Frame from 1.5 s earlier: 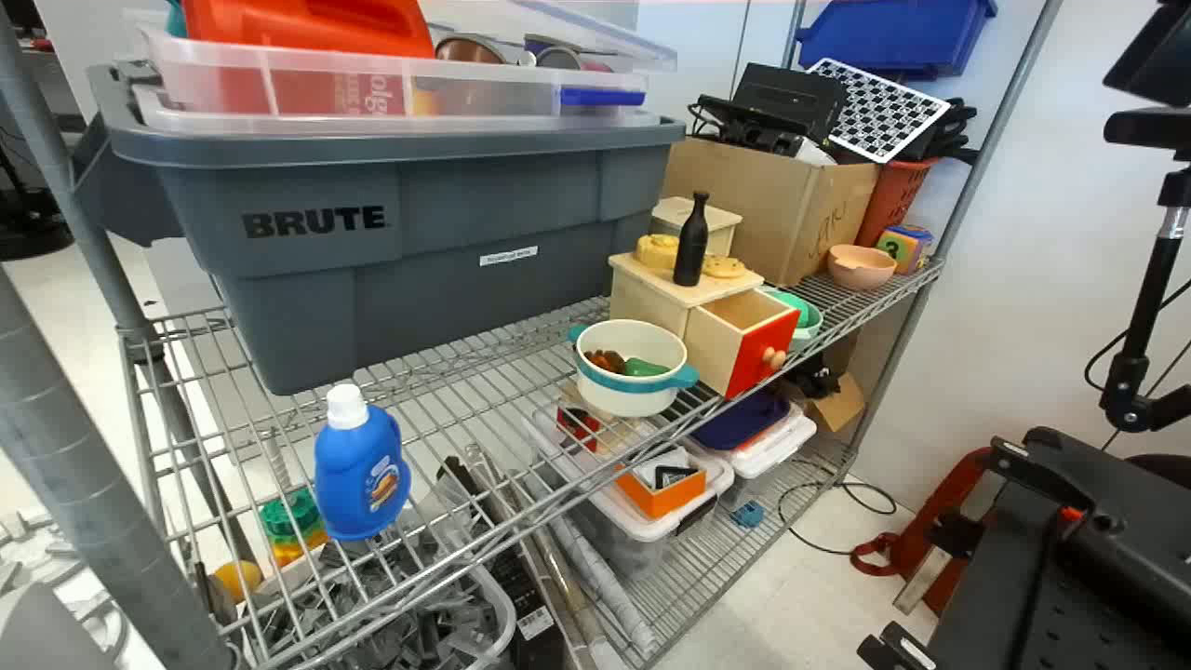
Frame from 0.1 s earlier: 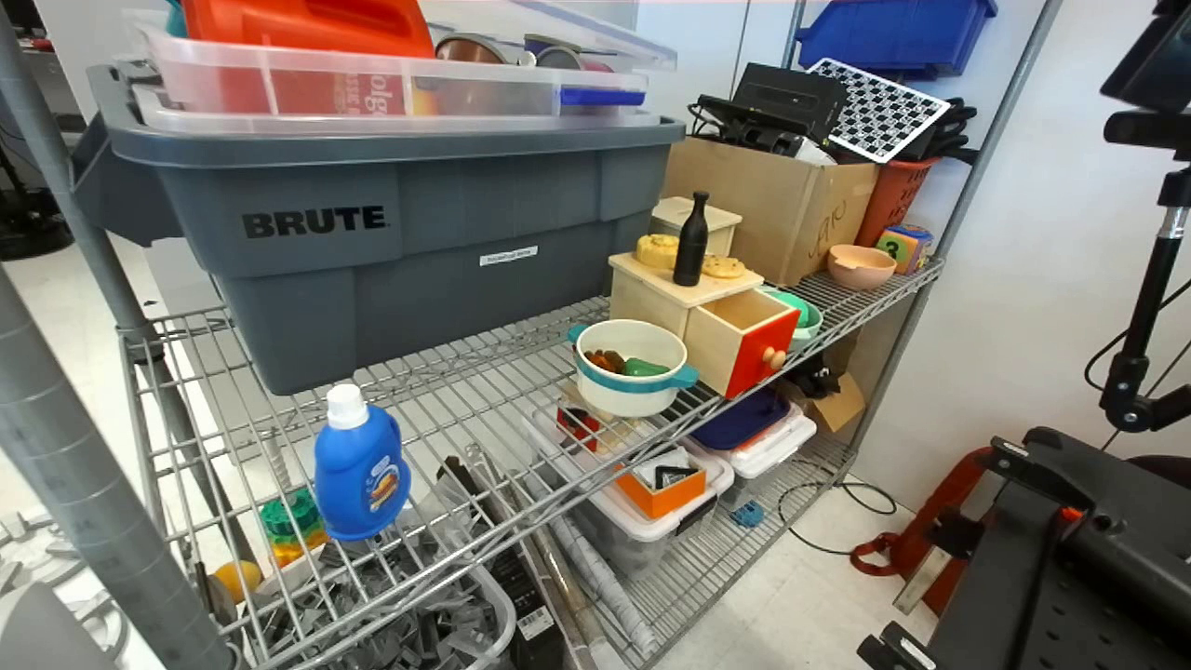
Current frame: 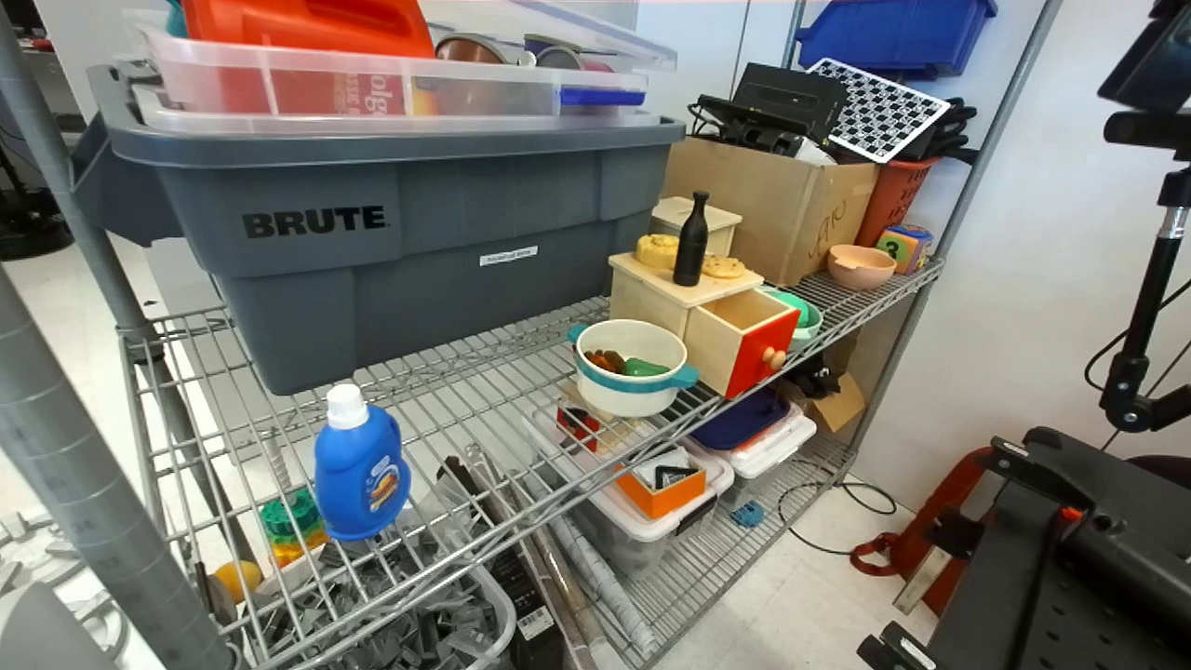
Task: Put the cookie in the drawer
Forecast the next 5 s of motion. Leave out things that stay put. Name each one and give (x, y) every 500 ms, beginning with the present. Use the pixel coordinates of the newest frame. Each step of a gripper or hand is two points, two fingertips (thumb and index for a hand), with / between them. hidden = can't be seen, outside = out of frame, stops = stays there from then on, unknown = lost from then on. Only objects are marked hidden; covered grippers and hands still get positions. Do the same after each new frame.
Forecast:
human hand: outside outside outside outside (1154, 387)/(1176, 428) (1153, 402)/(1163, 438) (1153, 433)/(1154, 448) (1156, 429)/(1147, 446) (1152, 432)/(1144, 453) (1140, 437)/(1143, 457) (1127, 442)/(1141, 462)
gripper: (1117, 101)/(1138, 111) (1063, 94)/(1060, 97) (1010, 86)/(984, 84) (971, 93)/(933, 92) (957, 99)/(913, 100) (913, 109)/(867, 110) (865, 144)/(823, 138) (834, 183)/(792, 181) (805, 205)/(765, 207) (785, 213)/(746, 219) (774, 220)/(736, 229)

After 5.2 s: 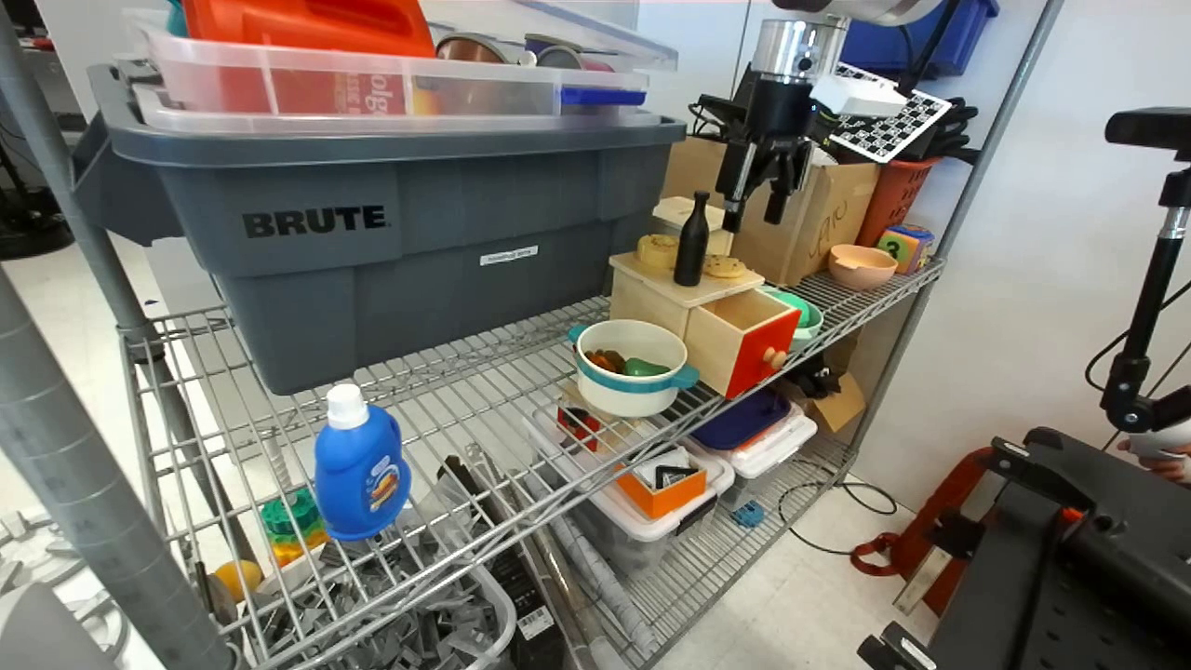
small black bottle: (690, 244) (690, 244) (688, 245) (685, 246) (616, 350) (617, 356) stops
gripper: (770, 222)/(732, 231) (757, 223)/(719, 232) (749, 247)/(711, 257) (741, 257)/(704, 268) (739, 255)/(702, 266) (738, 252)/(701, 263) (740, 253)/(702, 264) (739, 260)/(705, 271) (735, 261)/(706, 269) (734, 261)/(706, 269) (725, 250)/(697, 258)

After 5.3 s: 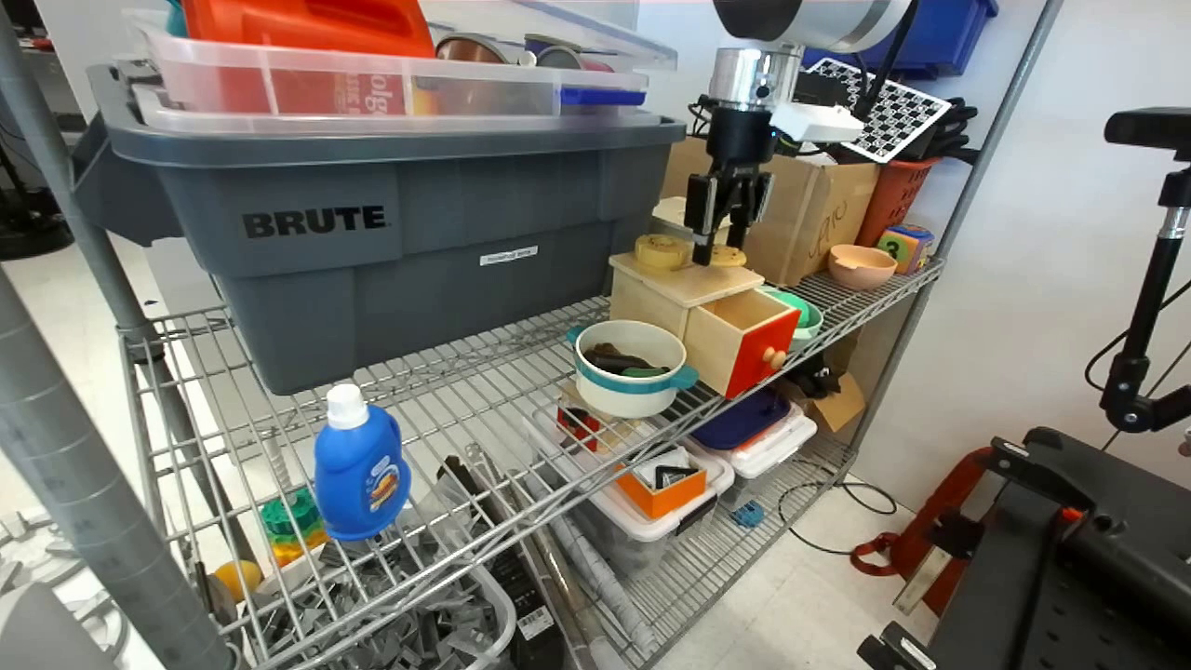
round tan cookie: (726, 257) (748, 281) (766, 291) (769, 286) (766, 284) (765, 283) hidden hidden hidden hidden hidden
gripper: (731, 253)/(702, 262) (754, 280)/(726, 292) (772, 288)/(745, 302) (773, 279)/(746, 293) (768, 279)/(742, 293) (768, 277)/(741, 292) (765, 271)/(738, 285) (762, 258)/(726, 276) (748, 235)/(712, 255) (765, 189)/(725, 212) (873, 134)/(836, 151)

